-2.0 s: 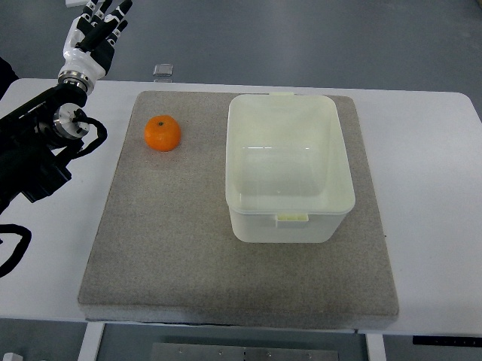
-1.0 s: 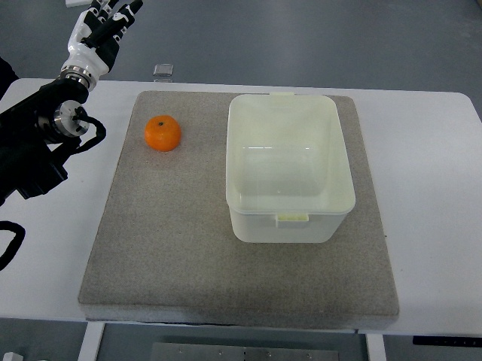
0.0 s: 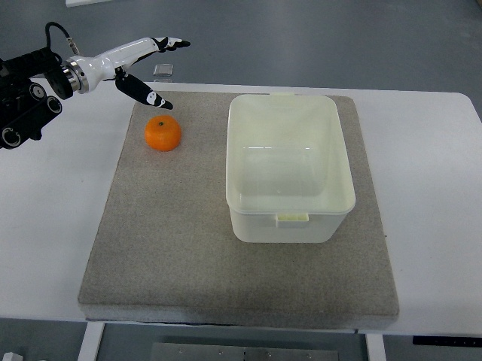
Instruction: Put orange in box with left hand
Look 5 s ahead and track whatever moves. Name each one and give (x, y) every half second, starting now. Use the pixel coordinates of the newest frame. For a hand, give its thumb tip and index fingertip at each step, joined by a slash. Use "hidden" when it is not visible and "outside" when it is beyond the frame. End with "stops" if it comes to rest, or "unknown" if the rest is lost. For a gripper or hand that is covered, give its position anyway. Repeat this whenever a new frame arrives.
orange: (163, 133) (163, 133) (163, 133) (163, 133) (163, 133) (163, 133) (164, 135) (162, 136) (160, 138) (157, 137) (152, 127)
left robot hand: (171, 107)/(188, 44) (162, 131)/(191, 76) (157, 138)/(196, 88) (138, 146)/(180, 104) (141, 157)/(183, 118) (141, 155)/(182, 116) (149, 163)/(188, 124) (153, 159)/(190, 121) (157, 159)/(182, 135) (156, 159)/(178, 137) (150, 150)/(176, 127)

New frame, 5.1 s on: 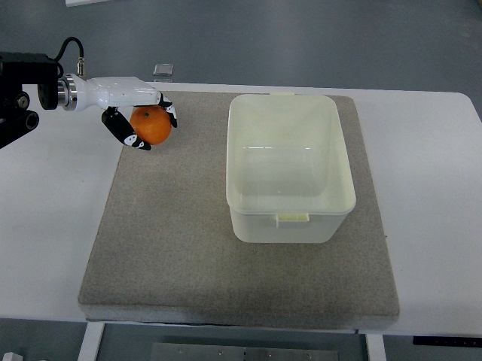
orange: (151, 125) (153, 80) (212, 80) (250, 95) (271, 116) (272, 133) (255, 151) stops
white plastic box: (288, 166) (288, 166) (288, 166) (288, 166) (288, 166) (287, 165) (280, 161) stops
left robot hand: (149, 148)/(175, 126) (152, 108)/(182, 82) (208, 110)/(242, 83) (244, 125)/(281, 99) (264, 143)/(307, 116) (269, 145)/(329, 102) (255, 140)/(323, 81) (226, 107)/(277, 43) (188, 79)/(216, 10) (169, 63)/(176, 3) (156, 46)/(144, 1)

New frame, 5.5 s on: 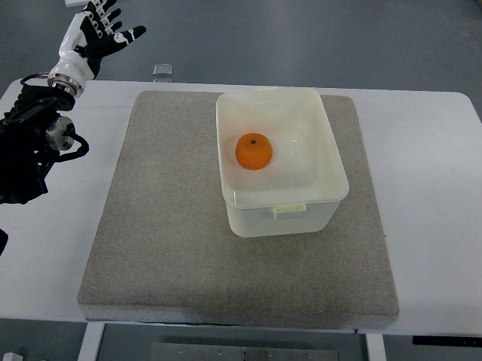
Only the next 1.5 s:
left robot hand: (144, 29)/(113, 0) (122, 18)/(98, 2) (112, 17)/(90, 8) (115, 22)/(92, 14)

